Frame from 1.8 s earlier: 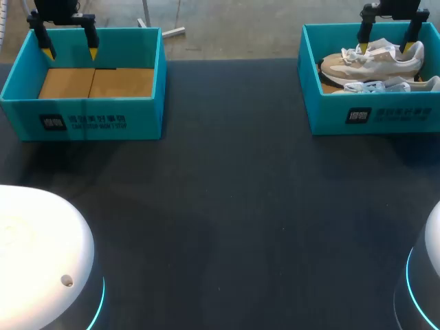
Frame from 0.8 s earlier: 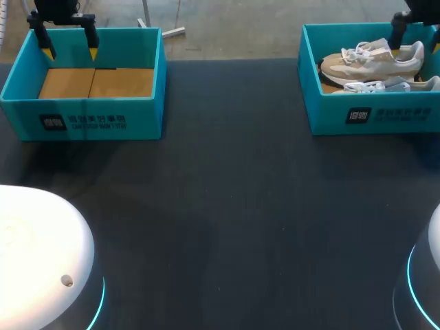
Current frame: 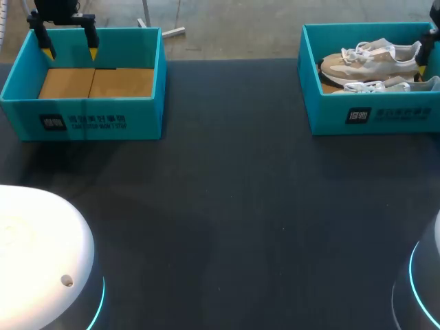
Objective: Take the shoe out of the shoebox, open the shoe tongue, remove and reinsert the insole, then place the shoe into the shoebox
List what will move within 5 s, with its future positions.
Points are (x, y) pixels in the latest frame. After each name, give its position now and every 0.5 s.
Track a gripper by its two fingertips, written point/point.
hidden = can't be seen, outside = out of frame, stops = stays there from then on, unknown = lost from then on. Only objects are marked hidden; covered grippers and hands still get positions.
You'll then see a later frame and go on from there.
robot's right gripper: (423, 73)/outside (420, 80)/outside (421, 87)/outside (421, 91)/outside (421, 93)/outside (421, 95)/outside (426, 96)/(439, 93) (420, 98)/(439, 94) (419, 100)/outside (423, 104)/(437, 102) (427, 97)/(432, 96)

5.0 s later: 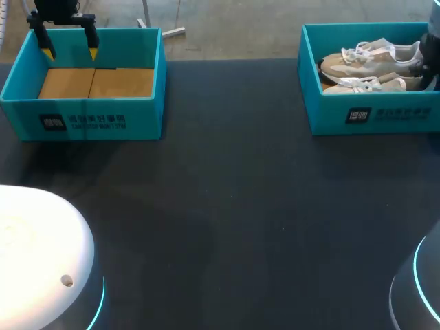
beige sneaker: (382, 92) (386, 87) (388, 76) (391, 66) (394, 47) (399, 22) (393, 24) (367, 39) (350, 76) (340, 95) (329, 109)
robot's right gripper: (427, 97)/(432, 96) (435, 89)/(439, 88) outside outside outside outside outside (437, 32)/outside (423, 72)/(429, 71) (414, 100)/(421, 100) (415, 103)/(422, 103)

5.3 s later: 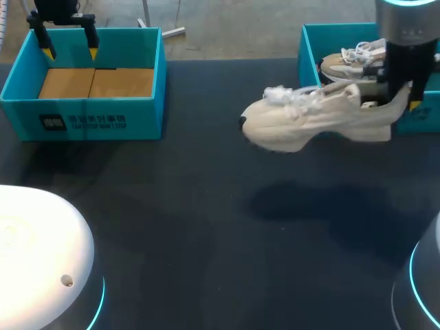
beige sneaker: (323, 117) (298, 138) (272, 160) (255, 181) (251, 199) (247, 207) (241, 216) (239, 225) stops
robot's right gripper: (398, 110)/(404, 110) (356, 131)/(362, 131) (335, 155)/(341, 155) (325, 174)/(330, 174) (321, 192)/(326, 192) (315, 202)/(320, 202) (308, 210)/(313, 210) (305, 214)/(310, 214) (305, 214)/(310, 214) (305, 217)/(310, 217) (306, 217)/(313, 217)

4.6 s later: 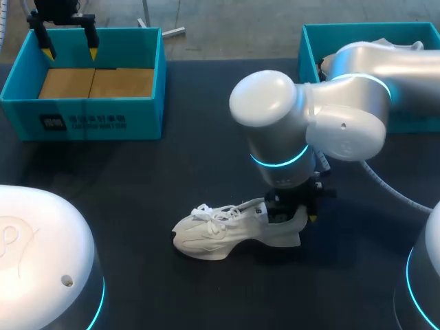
robot's right gripper: (306, 218)/(310, 218) (303, 217)/(316, 217) (289, 205)/(327, 206) (292, 186)/(333, 184) (310, 190)/(349, 176) (319, 187)/(354, 174) (330, 188)/(353, 167) (338, 191)/(352, 168) (338, 209)/(343, 177) (343, 209)/(344, 176) (357, 224)/(354, 192)

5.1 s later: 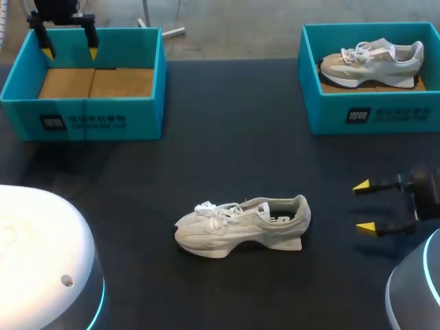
robot's right gripper: (357, 226)/(354, 194) (350, 230)/(348, 199) (337, 236)/(336, 206) (326, 239)/(326, 209) (318, 238)/(318, 208) (307, 240)/(305, 211) (301, 238)/(299, 210) (298, 238)/(295, 209) (295, 239)/(291, 210) (290, 240)/(286, 210) (285, 241)/(281, 210)

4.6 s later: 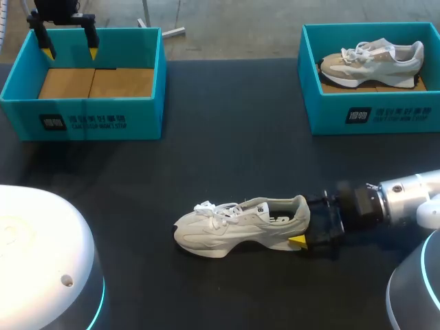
robot's left gripper: (57, 57)/(93, 57) (57, 57)/(93, 57) (57, 57)/(93, 57) (57, 57)/(93, 57) (57, 57)/(93, 57) (67, 68)/(104, 63) (92, 96)/(131, 90) (108, 108)/(148, 104) (113, 116)/(154, 111) (149, 153)/(192, 153) (183, 165)/(225, 168)
robot's right gripper: (289, 240)/(285, 209) (284, 241)/(280, 210) (281, 241)/(276, 210) stops

